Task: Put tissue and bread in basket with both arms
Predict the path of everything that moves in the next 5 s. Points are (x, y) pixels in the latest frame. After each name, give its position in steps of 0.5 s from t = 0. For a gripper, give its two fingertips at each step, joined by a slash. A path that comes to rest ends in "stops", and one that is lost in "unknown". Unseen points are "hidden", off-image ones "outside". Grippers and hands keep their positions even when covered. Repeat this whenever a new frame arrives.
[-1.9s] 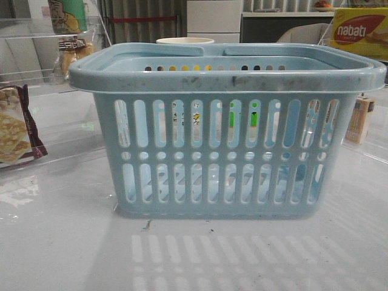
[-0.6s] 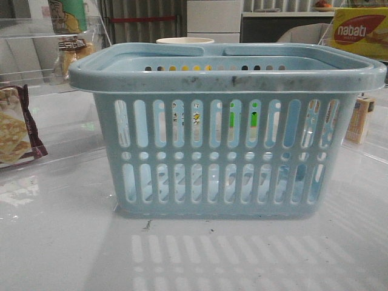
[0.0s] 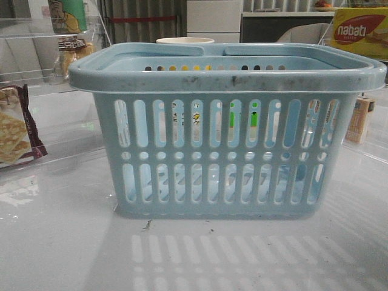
black tissue pack: hidden hidden hidden hidden hidden hidden hidden (258, 134) (269, 179) stops
robot's left gripper: outside outside outside outside outside outside outside outside outside (36, 32)/(69, 32) (65, 62)/(89, 61)
robot's right gripper: outside outside outside outside outside outside (310, 24)/(329, 25) (271, 51)/(305, 55) outside outside outside

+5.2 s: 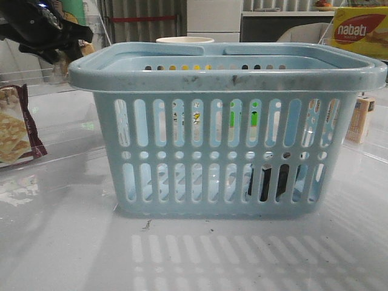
bread in clear wrapper: (75, 58) (119, 63) (163, 69) (206, 75) (206, 118) (206, 160) (206, 170) stops
robot's left gripper: (69, 65)/(86, 64) (65, 10)/(72, 9) outside (189, 39)/(211, 41) outside outside outside outside outside outside outside

